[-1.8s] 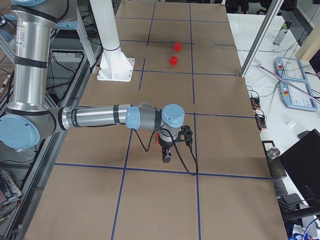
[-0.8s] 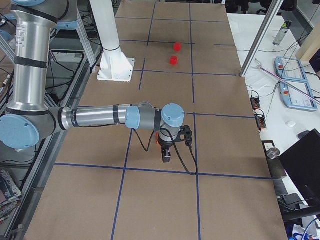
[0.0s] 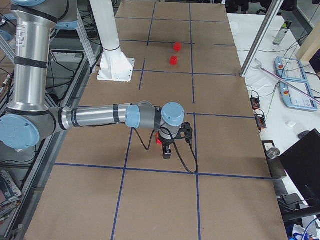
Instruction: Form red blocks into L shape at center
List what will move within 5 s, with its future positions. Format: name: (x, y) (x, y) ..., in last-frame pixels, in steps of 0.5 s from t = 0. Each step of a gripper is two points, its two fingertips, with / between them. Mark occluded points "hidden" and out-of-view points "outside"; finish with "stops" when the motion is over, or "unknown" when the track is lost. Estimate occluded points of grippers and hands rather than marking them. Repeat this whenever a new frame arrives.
red block: (161, 138) (161, 138) (161, 138) (161, 138) (161, 138) (161, 139) (164, 130) (168, 121) (169, 92) (170, 73) (169, 72)
robot's right gripper: (163, 139)/(165, 155) (165, 130)/(167, 146) (166, 128)/(168, 142) (162, 129)/(164, 142) (159, 130)/(160, 143) (160, 131)/(161, 143) (162, 131)/(163, 139) (170, 103)/(171, 109) (170, 76)/(170, 82) (171, 69)/(170, 74) (169, 68)/(168, 73)

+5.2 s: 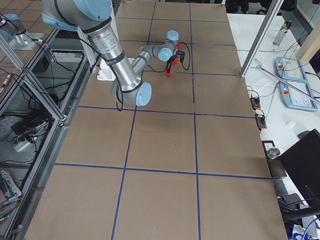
robot's left gripper: outside outside outside outside outside (178, 2)/(176, 5) (177, 22)/(174, 25) (173, 40)/(169, 44) (172, 49)/(167, 54) (173, 52)/(168, 57) (175, 55)/(171, 60)
robot's right gripper: (168, 68)/(167, 72) (167, 67)/(166, 72) (166, 67)/(165, 72) (167, 66)/(166, 72) (168, 60)/(166, 68) (175, 60)/(173, 69) (178, 73)/(177, 84) (176, 81)/(176, 92) stops

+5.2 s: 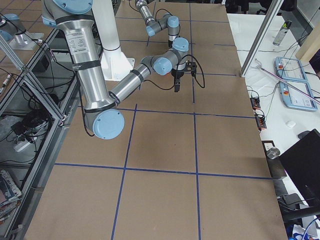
robot's left gripper: (175, 55)/(170, 60) (175, 57)/(172, 61) (178, 61)/(177, 64) (175, 64)/(175, 68) (172, 65)/(172, 69) (170, 66)/(170, 70) (170, 66)/(169, 70) (170, 65)/(169, 70) (172, 59)/(171, 65) (179, 44)/(177, 50) (180, 38)/(177, 44)

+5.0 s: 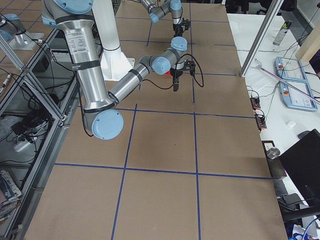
robot's left gripper: (180, 38)/(177, 44) (180, 38)/(177, 44) (180, 40)/(176, 45) (180, 41)/(177, 46) (179, 42)/(177, 47) (180, 44)/(179, 47) (178, 47)/(181, 50) (170, 52)/(176, 54) (170, 55)/(176, 55) (170, 57)/(176, 57) (170, 60)/(177, 60)

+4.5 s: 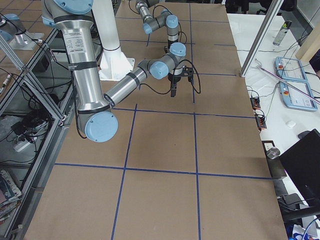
robot's left gripper: (170, 57)/(176, 57) (170, 60)/(177, 60) (168, 61)/(174, 61) (168, 61)/(174, 61) (167, 61)/(173, 62) (166, 62)/(173, 62) (164, 61)/(175, 62) (168, 55)/(179, 55) (172, 40)/(181, 42) (176, 20)/(182, 25) (177, 3)/(178, 7)
robot's right gripper: (172, 85)/(172, 96) (172, 85)/(172, 96) (172, 85)/(172, 96) (172, 85)/(172, 96) (172, 85)/(172, 96) (172, 85)/(172, 96) (172, 85)/(172, 96) (173, 83)/(173, 94) (180, 87)/(179, 99) (184, 105)/(183, 119) (181, 123)/(182, 139)

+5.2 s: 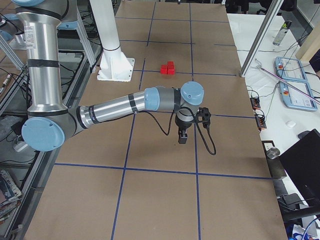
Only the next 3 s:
robot's left gripper: outside/(178, 2) outside stops
robot's right gripper: (179, 125)/(180, 141) (175, 124)/(176, 141) (175, 124)/(176, 140) (173, 125)/(174, 141) (163, 133)/(162, 149) (160, 135)/(158, 152) (163, 137)/(162, 154)

